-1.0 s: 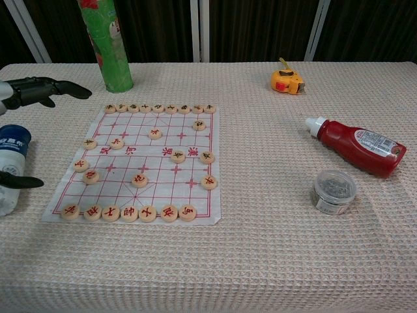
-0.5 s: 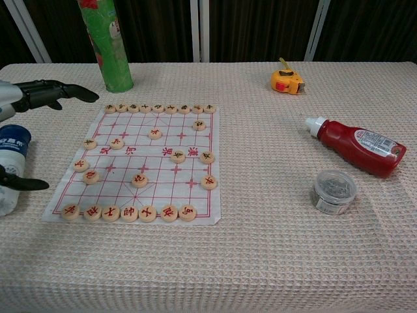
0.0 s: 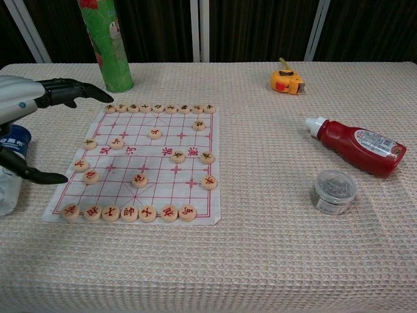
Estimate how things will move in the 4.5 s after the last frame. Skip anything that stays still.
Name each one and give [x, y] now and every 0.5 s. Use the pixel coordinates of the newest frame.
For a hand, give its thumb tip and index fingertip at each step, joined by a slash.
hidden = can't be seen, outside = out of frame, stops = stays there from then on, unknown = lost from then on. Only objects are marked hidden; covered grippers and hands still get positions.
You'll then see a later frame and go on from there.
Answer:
round wooden xiangqi piece with red character: [117, 143] [117, 143] [117, 143] [117, 143] [117, 143] [117, 144] [116, 143] [109, 141] [100, 142] [100, 145]
left robot hand: [67, 180]/[113, 100] [100, 162]/[124, 116] [113, 151]/[131, 120] [110, 150]/[126, 128] [109, 151]/[122, 136] [112, 150]/[123, 139] [112, 148]/[122, 138] [106, 145]/[115, 135] [97, 145]/[109, 134] [98, 145]/[112, 132]

